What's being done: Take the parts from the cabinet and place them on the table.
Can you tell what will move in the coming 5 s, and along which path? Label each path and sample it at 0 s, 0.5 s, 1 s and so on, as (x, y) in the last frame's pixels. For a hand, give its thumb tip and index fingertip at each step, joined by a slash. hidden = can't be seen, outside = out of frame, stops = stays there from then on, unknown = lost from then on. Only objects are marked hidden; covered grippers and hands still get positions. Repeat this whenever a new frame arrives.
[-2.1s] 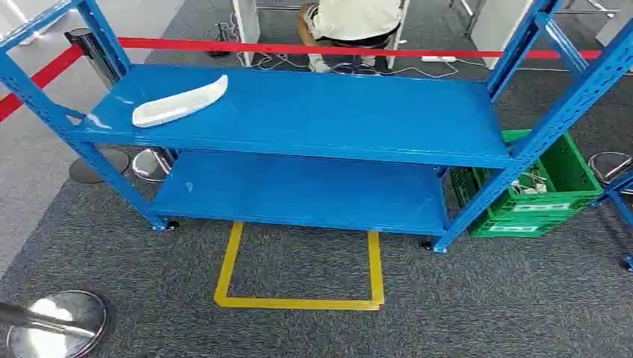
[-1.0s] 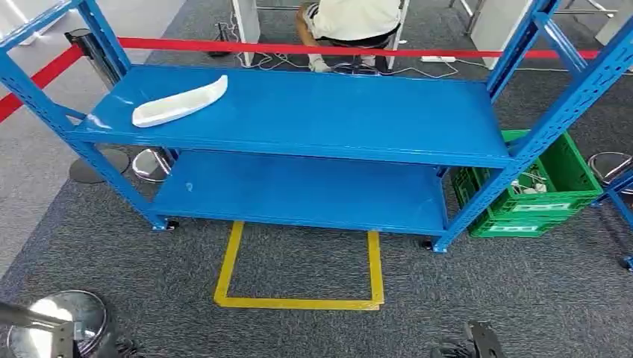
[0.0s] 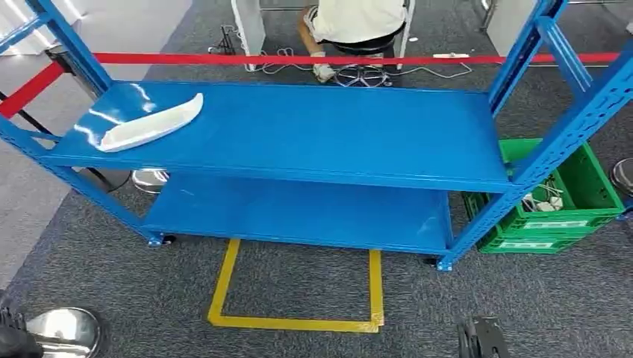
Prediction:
white curved mirror cover: (152, 126) (139, 157) (118, 177) (126, 175) stops
left robot hand: outside outside (26, 282)/(6, 287) (62, 281)/(6, 267) (33, 255)/(0, 242) outside outside (71, 206)/(43, 160) (111, 201)/(103, 155) (130, 203)/(128, 158) (123, 208)/(118, 165)
right robot hand: (461, 325)/(475, 322) (453, 322)/(465, 318) (457, 320)/(469, 317) (451, 321)/(462, 317) (445, 333)/(457, 326) (434, 344)/(452, 329) (443, 344)/(453, 328) (445, 338)/(453, 323) (444, 336)/(452, 321) (445, 338)/(453, 323) outside

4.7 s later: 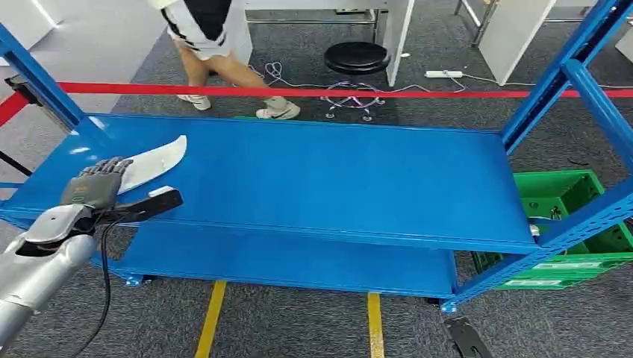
white curved mirror cover: (126, 175) (126, 175) (126, 175) (126, 175) (126, 174) (126, 173) (134, 171) (143, 167) (143, 172) (138, 182) (135, 192)
left robot hand: (132, 205)/(132, 160) (117, 210)/(109, 169) (103, 215)/(86, 177) (111, 210)/(98, 171) (111, 205)/(103, 175) (109, 200)/(106, 182) (114, 201)/(110, 186) (121, 204)/(113, 189) (120, 217)/(108, 204) (114, 238)/(96, 226) (110, 257)/(88, 245)

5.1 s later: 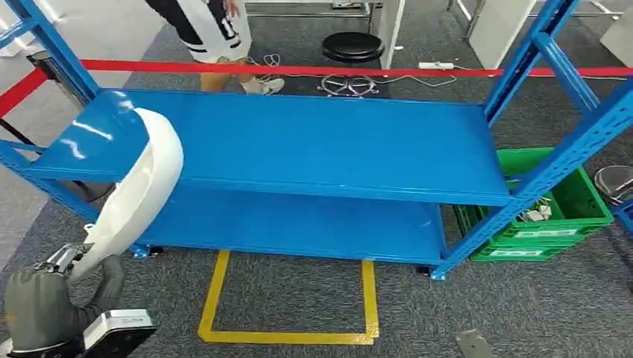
white curved mirror cover: (136, 194) (138, 193) (145, 195) (153, 197) (167, 195) (176, 191) (177, 176) (195, 173) (239, 186) (273, 193) (281, 198)
left robot hand: (112, 258)/(89, 247) (113, 258)/(88, 249) (119, 259)/(94, 250) (128, 259)/(103, 250) (140, 257)/(117, 245) (148, 252)/(127, 240) (156, 247)/(134, 233) (175, 253)/(152, 235) (206, 267)/(187, 246) (226, 269)/(210, 244) (231, 272)/(216, 246)

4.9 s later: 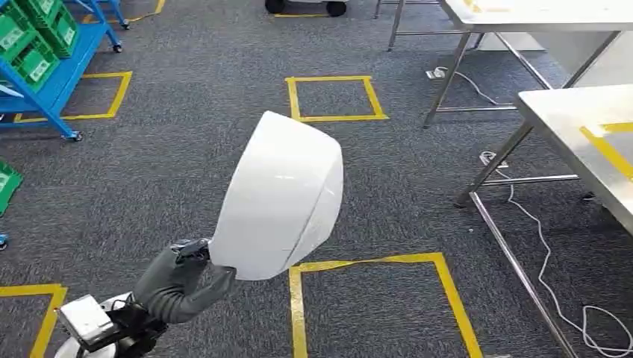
white curved mirror cover: (280, 197) (288, 204) (299, 213) (314, 219) (320, 223) (326, 227) (325, 219) (315, 203) (295, 190) (267, 177) (231, 166)
left robot hand: (230, 271)/(215, 245) (233, 278)/(220, 249) (238, 284)/(227, 253) (245, 285)/(240, 254) (247, 285)/(246, 254) (251, 286)/(250, 255) (257, 277)/(254, 248) (259, 261)/(251, 235) (253, 244)/(239, 222) (236, 227)/(221, 207) (210, 213)/(194, 192)

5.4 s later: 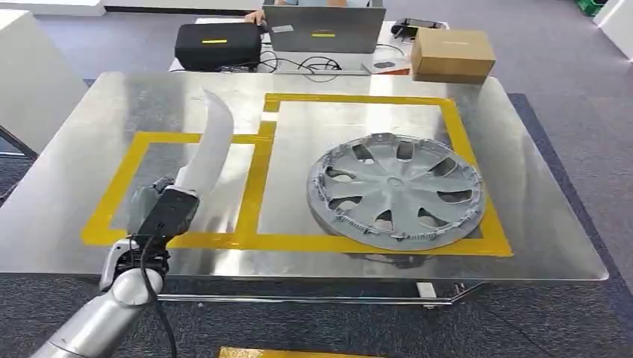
white curved mirror cover: (203, 156) (202, 166) (215, 182) (214, 181) (201, 176) (266, 148) (337, 127) (409, 115) (477, 109) (555, 114) (609, 124)
left robot hand: (188, 201)/(172, 181) (180, 196)/(162, 171) (178, 196)/(153, 156) (150, 200)/(119, 158) (85, 198)/(55, 176) outside outside outside outside outside outside

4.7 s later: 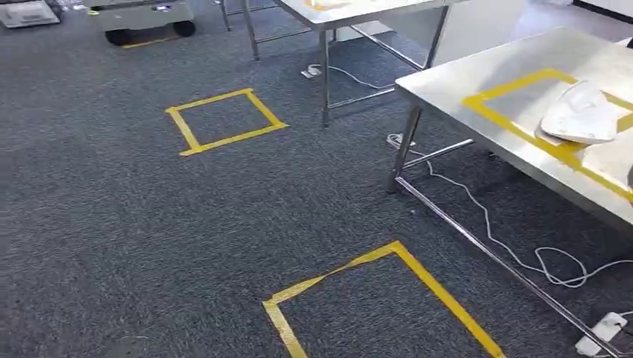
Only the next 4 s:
white curved mirror cover: (580, 114) (629, 131) hidden hidden hidden hidden hidden hidden hidden

